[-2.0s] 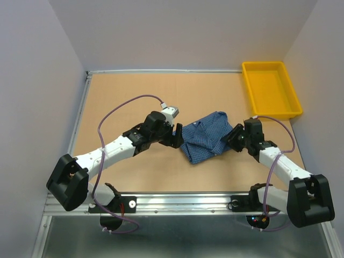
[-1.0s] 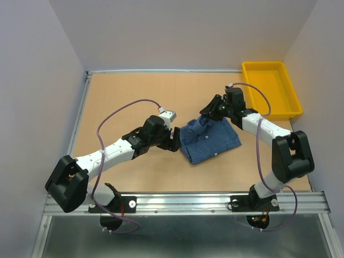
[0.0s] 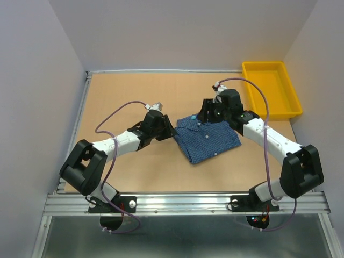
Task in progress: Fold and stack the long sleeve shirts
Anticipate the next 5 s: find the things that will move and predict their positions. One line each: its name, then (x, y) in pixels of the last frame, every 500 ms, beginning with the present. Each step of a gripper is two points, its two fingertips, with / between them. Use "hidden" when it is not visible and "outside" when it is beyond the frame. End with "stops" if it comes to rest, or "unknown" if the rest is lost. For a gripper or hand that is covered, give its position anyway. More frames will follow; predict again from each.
blue checked shirt: (207, 137) (207, 137) (207, 137) (207, 137) (207, 137) (206, 137) (205, 138) (205, 139) (205, 139) (201, 138) (196, 135)
robot's left gripper: (171, 134)/(177, 132) (170, 137)/(175, 135) (175, 135)/(175, 135) (175, 136)/(175, 136) (176, 136)/(176, 136) (176, 136)/(176, 136) (174, 138)/(174, 138) (163, 131)/(171, 127) (191, 129)/(195, 127) (176, 138)/(179, 135) (174, 120)/(181, 118)
robot's right gripper: (197, 117)/(205, 116) (181, 126)/(188, 122) (178, 132)/(183, 128) (182, 133)/(184, 131) (180, 133)/(180, 133) (176, 131)/(176, 131) (176, 136)/(178, 135) (191, 110)/(202, 108) (199, 108)/(206, 110) (200, 114)/(205, 117) (204, 113)/(209, 116)

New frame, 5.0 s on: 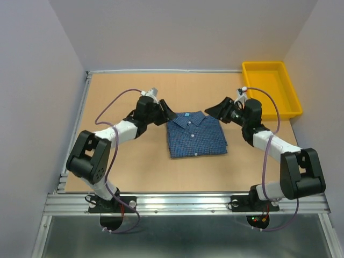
blue checked shirt: (196, 135) (195, 135) (195, 135) (195, 135) (195, 135) (197, 134) (187, 132) (149, 116) (131, 108) (131, 108) (130, 105)
robot's left gripper: (171, 119)/(177, 116) (182, 150)/(186, 147) (174, 143)/(178, 140) (171, 140)/(175, 136) (165, 147)/(175, 141) (172, 147)/(177, 144) (158, 130)/(158, 130) (109, 114)/(115, 111) (105, 123)/(114, 112) (123, 135)/(128, 123) (125, 120)/(125, 120)
robot's right gripper: (205, 111)/(210, 113) (202, 142)/(207, 146) (206, 135)/(210, 137) (210, 138)/(215, 142) (216, 132)/(227, 136) (218, 138)/(229, 142) (218, 137)/(229, 140) (216, 136)/(228, 137) (214, 136)/(226, 136) (211, 139)/(222, 138) (209, 137)/(220, 136)

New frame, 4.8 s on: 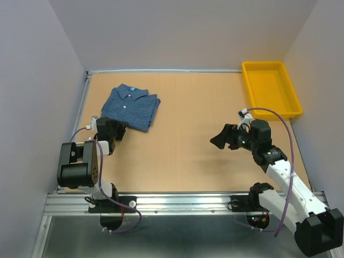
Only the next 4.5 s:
blue checked shirt: (131, 108) (130, 100) (127, 98) (124, 96) (122, 91) (122, 85) stops
robot's left gripper: (124, 130)/(126, 123) (122, 114)/(122, 114) (106, 110)/(106, 110) (120, 118)/(121, 111) (136, 111)/(137, 106) (141, 98)/(143, 92) (136, 113)/(141, 104) (69, 121)/(85, 112) (42, 168)/(60, 156) (40, 163)/(56, 150)
robot's right gripper: (210, 140)/(221, 139) (208, 134)/(220, 133) (208, 135)/(219, 134) (209, 134)/(220, 132) (209, 133)/(221, 132) (210, 133)/(222, 131) (217, 126)/(232, 125) (251, 117)/(271, 120) (284, 133)/(305, 138) (284, 133)/(306, 139)

